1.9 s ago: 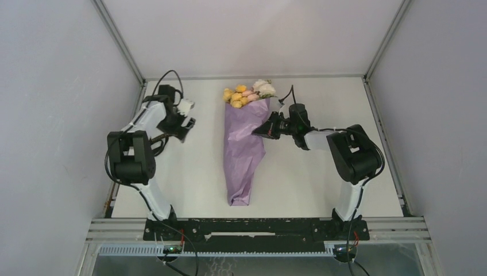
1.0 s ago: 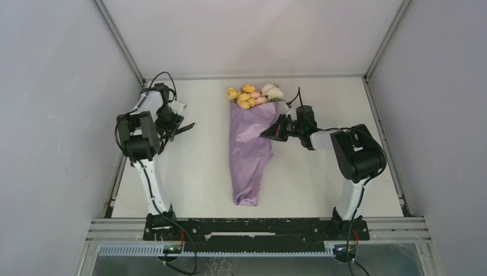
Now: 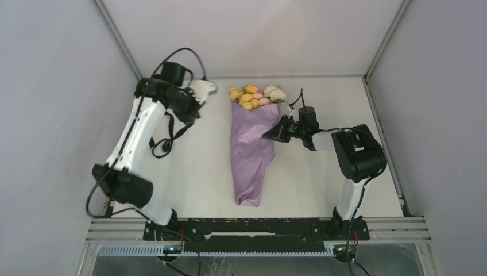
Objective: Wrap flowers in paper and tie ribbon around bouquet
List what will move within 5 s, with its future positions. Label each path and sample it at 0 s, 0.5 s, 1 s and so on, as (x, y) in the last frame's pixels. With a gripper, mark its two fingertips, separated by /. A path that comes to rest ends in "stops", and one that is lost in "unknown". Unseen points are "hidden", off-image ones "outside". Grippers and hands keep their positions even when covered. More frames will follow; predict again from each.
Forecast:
purple-wrapped flower bouquet: (253, 137) (257, 129) (258, 120) (258, 116) (257, 123) (252, 132) (250, 137) (250, 139) (250, 142) stops
black ribbon: (168, 139) (194, 148) (199, 158) (219, 163) (230, 164) (233, 165) (232, 167) (232, 168) stops
robot's left gripper: (194, 121)/(194, 121) (243, 188)/(243, 188) (259, 208)/(259, 208) (310, 147)/(309, 165) (266, 133)/(269, 159) (139, 134)/(160, 138) (124, 117)/(141, 120) (137, 120)/(147, 126) (145, 126)/(145, 126) (162, 120)/(162, 120) (134, 112)/(148, 125)
robot's right gripper: (264, 135)/(264, 135) (269, 126)/(269, 126) (267, 111)/(267, 111) (266, 111)/(266, 111) (264, 120)/(264, 120) (261, 129)/(261, 129) (261, 135)/(261, 135) (263, 137)/(263, 137) (263, 138)/(263, 138) (263, 143)/(263, 143) (263, 142)/(263, 142)

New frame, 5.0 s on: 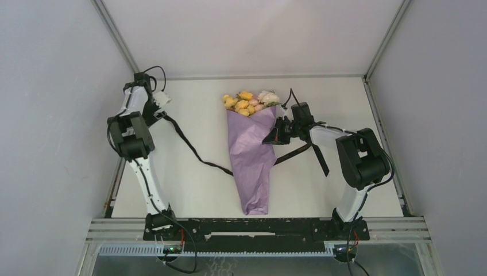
black ribbon: (231, 172) (234, 174) (234, 174) (233, 173) (235, 170) (254, 155) (259, 156) (259, 156) (258, 156) (258, 156) (276, 150)
robot's left gripper: (135, 114)/(148, 128) (139, 113)/(143, 119) (145, 121)/(151, 131) (143, 125)/(145, 127) (154, 121)/(154, 121) (249, 130)/(249, 130) (261, 152)/(261, 152) stops
robot's right gripper: (264, 142)/(264, 142) (270, 145)/(270, 145) (272, 146)/(272, 146) (272, 146)/(272, 146) (271, 146)/(271, 146) (267, 144)/(267, 144) (268, 141)/(270, 142) (298, 126)/(306, 131) (312, 149)/(324, 152) (317, 150)/(317, 150) (345, 114)/(345, 114)

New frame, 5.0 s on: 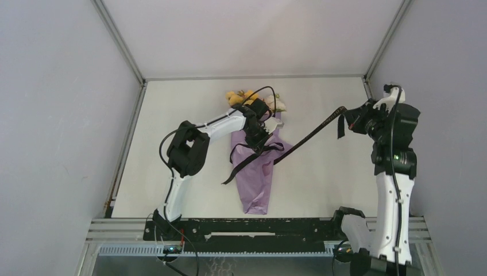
black ribbon: (279, 149) (269, 161) (259, 173) (258, 167) (263, 167) (263, 172) (261, 167) stops
robot's left gripper: (260, 154)/(260, 154) (262, 152)/(262, 152) (260, 150)/(260, 150) (254, 141)/(254, 141) (255, 161)/(255, 161) (260, 180)/(260, 180) (262, 136)/(262, 136) (256, 120)/(261, 130) (244, 125)/(248, 140) (258, 137)/(258, 154) (254, 148)/(254, 148)
robot's right gripper: (345, 112)/(345, 112) (282, 118)/(282, 118) (243, 175)/(243, 175) (260, 160)/(260, 160) (261, 151)/(261, 151) (262, 144)/(262, 144) (258, 144)/(258, 144) stops

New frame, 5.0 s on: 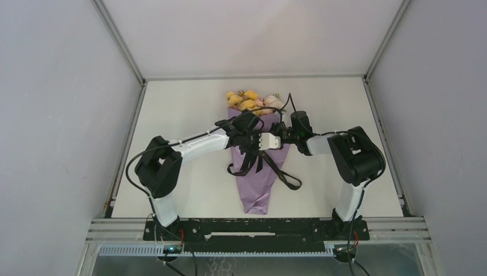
black ribbon: (262, 166) (262, 167) (261, 165) (261, 158) (261, 153) (261, 153) (260, 153) (258, 153) (258, 153) (257, 152) (255, 150)
robot's left gripper: (254, 149)/(254, 149) (253, 151)/(253, 151) (250, 149)/(250, 149) (246, 136)/(246, 136) (242, 124)/(242, 124) (241, 127)/(241, 127) (242, 130)/(242, 130) (241, 134)/(241, 134) (241, 133)/(241, 133) (240, 135)/(240, 135) (239, 137)/(239, 137)
robot's right gripper: (256, 146)/(256, 146) (266, 140)/(268, 141) (266, 131)/(269, 132) (257, 141)/(258, 141) (263, 156)/(263, 156) (267, 145)/(268, 145) (254, 153)/(256, 153) (252, 136)/(254, 136) (246, 133)/(252, 133) (241, 129)/(246, 128) (236, 132)/(241, 130)

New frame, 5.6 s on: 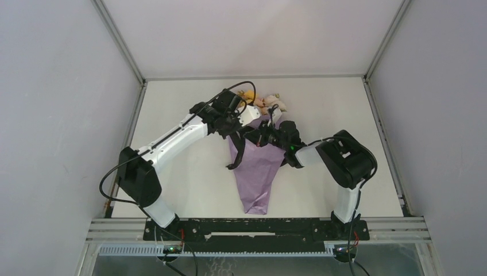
black ribbon: (253, 148) (252, 152) (251, 155) (250, 154) (250, 154) (250, 157) (249, 160) stops
robot's left gripper: (228, 130)/(228, 130) (225, 120)/(225, 120) (235, 136)/(238, 148) (225, 128)/(226, 136) (226, 138)/(227, 144) (224, 146)/(224, 146) (230, 174)/(230, 178) (220, 167)/(218, 184) (222, 147)/(223, 161) (231, 151)/(231, 162) (229, 162)/(229, 162)
robot's right gripper: (244, 134)/(244, 134) (250, 140)/(250, 140) (264, 154)/(264, 154) (266, 156)/(266, 156) stops

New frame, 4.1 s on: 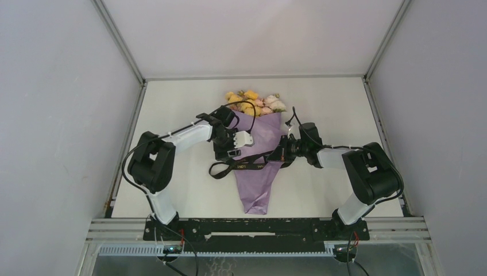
black ribbon: (247, 163) (247, 163) (247, 163) (247, 163) (248, 164) (250, 164) (253, 162) (255, 161) (258, 160) (260, 159) (262, 158)
robot's left gripper: (225, 147)/(226, 161) (231, 154)/(231, 163) (228, 162)/(228, 162) (217, 145)/(218, 154) (224, 153)/(222, 163) (231, 163)/(231, 165) (222, 154)/(222, 154) (213, 150)/(213, 150) (216, 151)/(216, 151) (206, 144)/(206, 144) (155, 146)/(155, 146)
robot's right gripper: (268, 158)/(268, 158) (268, 158)/(268, 158) (270, 157)/(270, 157) (271, 157)/(271, 157) (272, 158)/(272, 158) (273, 158)/(273, 158) (278, 159)/(278, 159) (288, 166)/(288, 166) (279, 167)/(285, 170) (288, 162)/(288, 162) (328, 162)/(328, 162)

